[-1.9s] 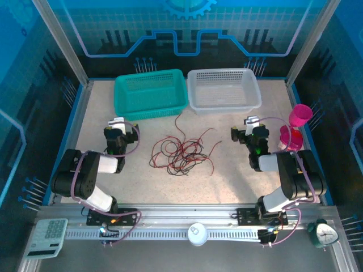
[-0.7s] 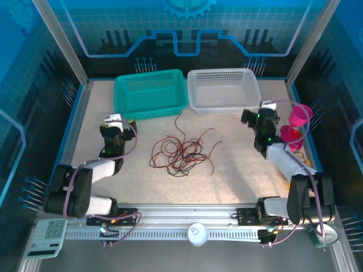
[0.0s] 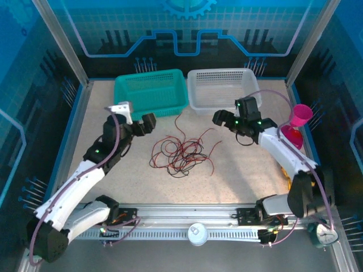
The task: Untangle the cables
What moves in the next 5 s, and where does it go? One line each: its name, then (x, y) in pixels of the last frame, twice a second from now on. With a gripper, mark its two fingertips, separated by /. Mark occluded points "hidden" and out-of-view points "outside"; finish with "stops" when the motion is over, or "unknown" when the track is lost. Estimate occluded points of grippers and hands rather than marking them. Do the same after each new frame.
red cable: (192, 146) (192, 146) (192, 146) (192, 145) (192, 140) (191, 133) (189, 128) (188, 123) (188, 120) (188, 113) (187, 111)
black cable: (187, 155) (187, 155) (187, 155) (188, 154) (188, 153) (189, 152) (187, 149) (186, 147) (185, 145) (184, 143) (183, 142)
robot's left gripper: (131, 117)/(151, 115) (155, 123)/(174, 123) (159, 123)/(179, 125) (160, 123)/(180, 125) (173, 126)/(191, 129) (187, 125)/(199, 129) (190, 122)/(198, 125) (188, 116)/(197, 120) (178, 107)/(190, 113) (178, 112)/(189, 118) (185, 112)/(194, 116)
robot's right gripper: (216, 119)/(232, 126) (207, 123)/(215, 132) (205, 125)/(212, 134) (207, 127)/(208, 129) (207, 115)/(207, 115) (197, 108)/(198, 108) (190, 100)/(190, 100) (189, 94)/(190, 94) (190, 89)/(190, 89) (188, 79)/(188, 79) (184, 78)/(185, 79)

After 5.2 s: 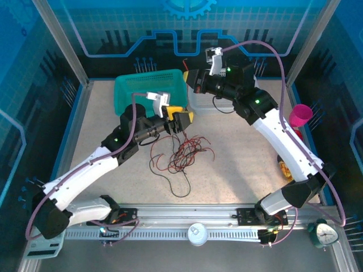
red cable: (187, 110) (187, 108) (187, 108) (187, 109) (187, 109) (186, 109) (186, 110) (188, 109) (198, 103) (210, 97) (207, 97)
black cable: (183, 142) (184, 141) (185, 142) (185, 142) (185, 142) (185, 142) (185, 142) (186, 141) (187, 135) (185, 125) (183, 124)
robot's left gripper: (182, 109)/(193, 114) (176, 86)/(189, 93) (185, 85)/(194, 91) (187, 87)/(196, 92) (174, 101)/(186, 104) (182, 109)/(191, 109) (181, 115)/(191, 114) (189, 117)/(194, 116) (185, 107)/(185, 107) (161, 97)/(161, 97) (153, 105)/(154, 105)
robot's right gripper: (184, 76)/(185, 76) (186, 71)/(186, 71) (185, 68)/(185, 68) (185, 73)/(185, 73) (186, 73)/(186, 73) (186, 73)/(186, 73) (185, 73)/(186, 73) (185, 75)/(185, 75) (216, 66)/(216, 66) (245, 65)/(245, 65) (254, 67)/(254, 68)

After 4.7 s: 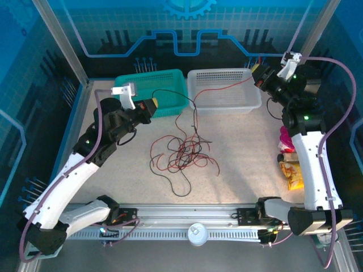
red cable: (214, 95) (203, 97) (199, 100) (195, 104) (191, 106) (189, 106) (187, 106) (181, 97) (184, 98) (189, 97) (195, 96)
black cable: (184, 122) (183, 126) (186, 132) (189, 139) (191, 144) stops
robot's left gripper: (155, 100)/(155, 100) (155, 108)/(155, 108) (159, 119)/(159, 119) (150, 125)/(162, 123) (157, 103)/(169, 105) (187, 105)/(193, 107) (191, 115)/(191, 115) (189, 110)/(190, 110) (192, 112)/(192, 112) (195, 115)/(195, 115) (188, 113)/(196, 118)
robot's right gripper: (254, 67)/(254, 68) (228, 61)/(228, 61) (218, 48)/(219, 48) (203, 59)/(203, 59) (190, 78)/(190, 78) (186, 81)/(186, 81) (192, 79)/(192, 79) (190, 88)/(199, 89) (186, 89)/(194, 88) (182, 80)/(186, 80) (191, 75)/(191, 75)

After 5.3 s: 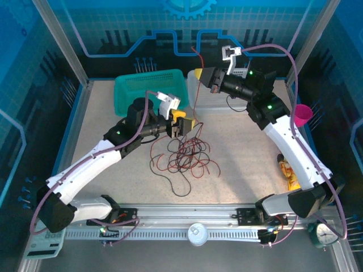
red cable: (198, 95) (197, 96) (213, 94) (241, 88) (257, 88) (265, 85) (252, 88) (228, 98) (208, 96) (205, 95) (196, 93)
black cable: (192, 143) (192, 143) (189, 138) (180, 126) (179, 134) (178, 137) (186, 141) (202, 148) (201, 148) (200, 148) (198, 147)
robot's left gripper: (186, 115)/(194, 121) (191, 127)/(199, 134) (187, 124)/(188, 124) (162, 115)/(163, 115) (154, 130)/(155, 130) (149, 134)/(149, 134) (143, 133)/(155, 132) (158, 118)/(171, 121) (194, 120)/(205, 128) (204, 116)/(206, 117) (198, 103)/(198, 103)
robot's right gripper: (196, 72)/(196, 72) (196, 72)/(196, 72) (225, 67)/(225, 67) (278, 60)/(278, 60) (301, 56)/(301, 56) (308, 53)/(309, 53) (275, 51)/(276, 51) (232, 65)/(232, 65) (205, 69)/(206, 69) (204, 69)/(204, 69) (207, 86)/(211, 86)

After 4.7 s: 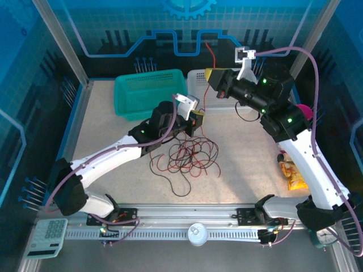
red cable: (205, 97) (190, 90) (182, 87) (182, 92) (182, 89) (180, 82) (178, 77) (163, 68) (153, 71) (151, 83) (149, 87)
black cable: (200, 148) (196, 146) (194, 145) (193, 144) (193, 142) (190, 139) stops
robot's left gripper: (204, 115)/(204, 115) (195, 95)/(195, 95) (189, 93)/(190, 93) (189, 91)/(190, 91) (189, 89)/(190, 89) (186, 80)/(187, 80) (184, 75)/(184, 75) (159, 52)/(159, 52) (153, 61)/(154, 61) (153, 80)/(166, 80) (144, 82)/(161, 76)
robot's right gripper: (206, 71)/(207, 71) (204, 95)/(213, 96) (205, 123)/(217, 123) (195, 137)/(204, 134) (197, 139)/(198, 138) (197, 144)/(199, 143) (199, 144)/(199, 143) (202, 143)/(203, 142) (202, 142)/(203, 142) (201, 139)/(202, 139) (201, 136)/(201, 136)

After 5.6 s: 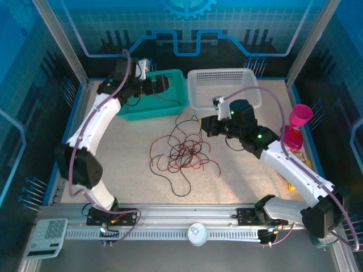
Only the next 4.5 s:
black cable: (189, 135) (191, 123) (193, 117) (197, 114) (199, 111) (199, 109) (201, 104) (201, 110) (203, 96) (199, 93)
robot's left gripper: (149, 88)/(166, 84) (159, 106)/(175, 107) (184, 110)/(194, 115) (197, 112)/(205, 117) (197, 117)/(208, 125) (196, 112)/(206, 121) (206, 119)/(211, 123) (208, 110)/(208, 110) (200, 89)/(201, 89) (199, 74)/(199, 74)
robot's right gripper: (200, 122)/(200, 122) (199, 90)/(200, 90) (198, 77)/(198, 77) (198, 73)/(198, 73) (199, 70)/(199, 70) (200, 68)/(200, 68) (204, 61)/(205, 61) (216, 75)/(216, 75) (214, 98)/(215, 98) (205, 106)/(213, 103)

